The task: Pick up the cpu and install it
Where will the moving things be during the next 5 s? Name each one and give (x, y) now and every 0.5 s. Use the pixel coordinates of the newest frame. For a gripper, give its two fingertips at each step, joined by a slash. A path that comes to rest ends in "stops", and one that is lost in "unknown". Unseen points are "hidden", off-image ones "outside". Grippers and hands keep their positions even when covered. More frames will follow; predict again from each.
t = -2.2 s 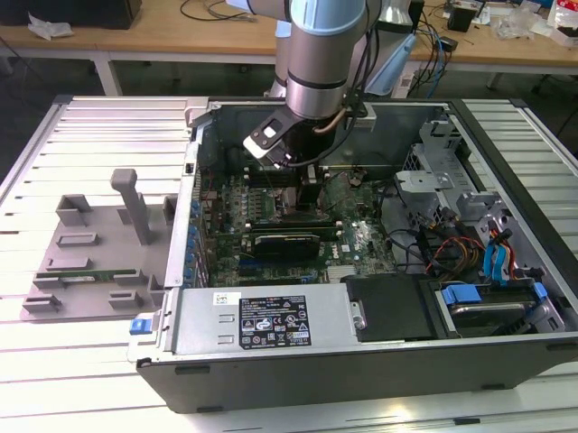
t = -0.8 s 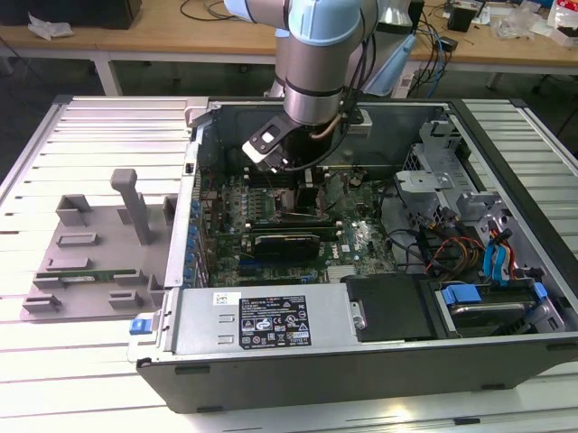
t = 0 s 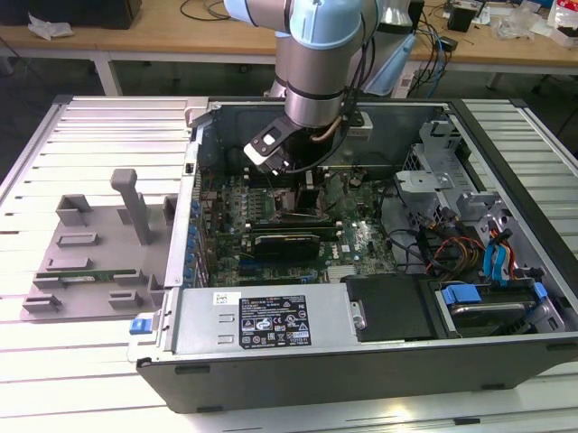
gripper: (300, 215)/(297, 197) (300, 216)/(297, 197) (300, 217)/(296, 196) (299, 215)/(296, 194) (299, 216)/(296, 195) (300, 213)/(296, 192) (299, 207)/(297, 193) (295, 201)/(295, 200) stops

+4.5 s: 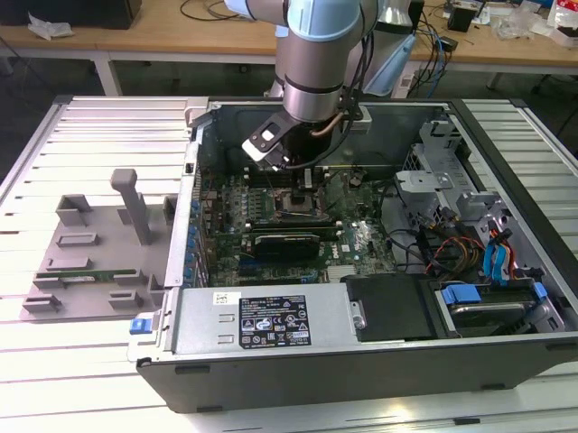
gripper: (296, 203)/(296, 202) (297, 199)/(297, 199) (297, 196)/(297, 196) (297, 194)/(297, 193) (298, 187)/(298, 187) (298, 184)/(298, 184) (299, 181)/(299, 180) (299, 176)/(299, 176) (300, 171)/(300, 170) (301, 162)/(301, 162) (301, 159)/(301, 159)

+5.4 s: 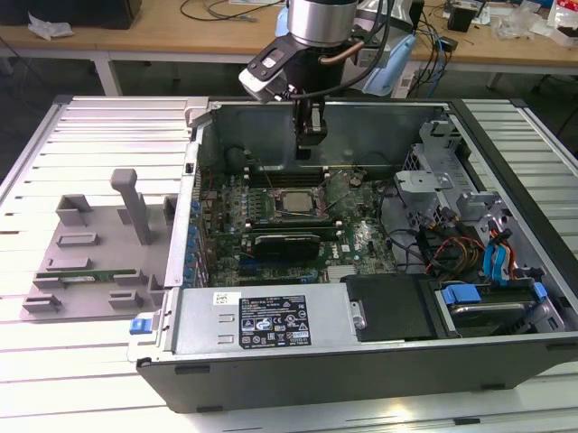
gripper: (301, 159)/(301, 159) (303, 159)/(303, 159) (312, 159)/(312, 159) (321, 159)/(321, 159) (333, 159)/(332, 159) (342, 159)/(342, 159) (352, 159)/(352, 158) (362, 159)/(362, 158) (374, 160)/(374, 160) (373, 164)/(372, 163) (372, 165)/(372, 165)

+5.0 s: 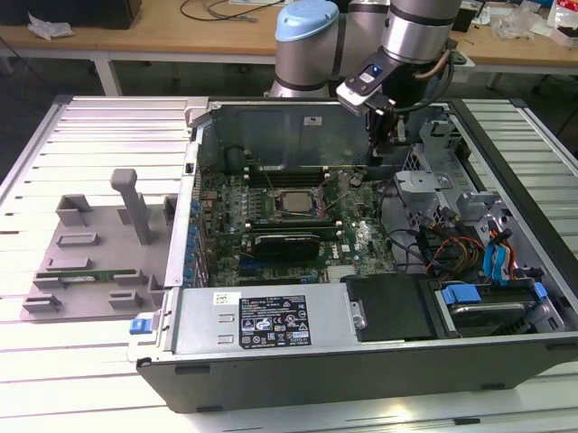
metal CPU socket retention frame: (332, 190) (332, 190) (332, 190) (332, 190) (332, 190) (332, 190) (331, 190) (328, 190) (324, 189) (321, 189) (312, 192)
gripper: (372, 165)/(372, 165) (371, 167)/(371, 167) (368, 170)/(368, 169) (363, 171)/(363, 171) (358, 176)/(358, 176) (355, 181)/(354, 181) (348, 184)/(348, 183) (345, 184)/(345, 183) (341, 184)/(341, 184) (337, 184)/(337, 184) (330, 185)/(330, 185)

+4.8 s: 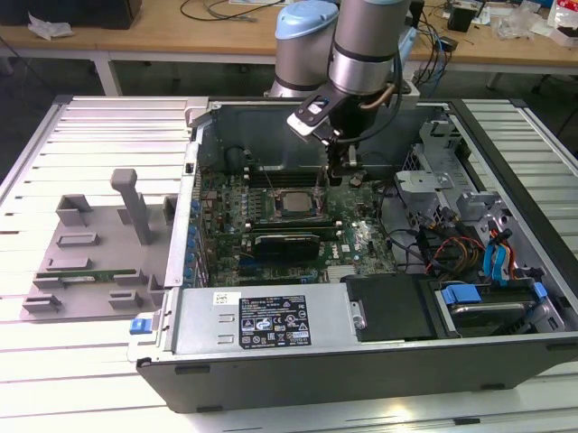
metal CPU socket retention frame: (319, 189) (302, 198) (299, 200) stops
gripper: (333, 185)/(333, 184) (325, 185)/(325, 185) (319, 185)/(319, 185) (315, 186)/(314, 186) (307, 188)/(307, 188) (303, 189)/(303, 189) (300, 191)/(300, 191) (292, 196)/(292, 196) (288, 200)/(288, 200) (287, 202)/(287, 202) (297, 202)/(297, 202)

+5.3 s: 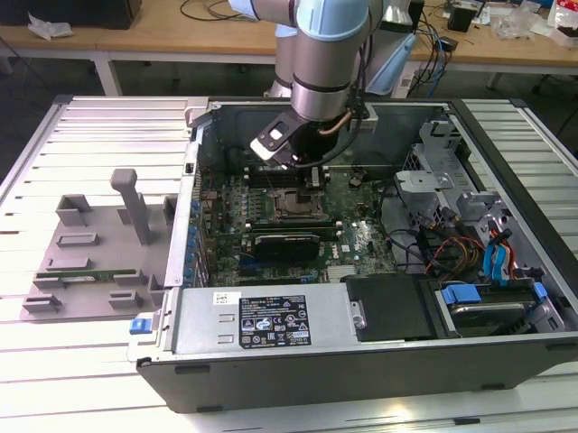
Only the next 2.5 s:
gripper: (302, 201)/(302, 201) (304, 197)/(304, 197) (305, 187)/(305, 187) (306, 180)/(306, 179) stops

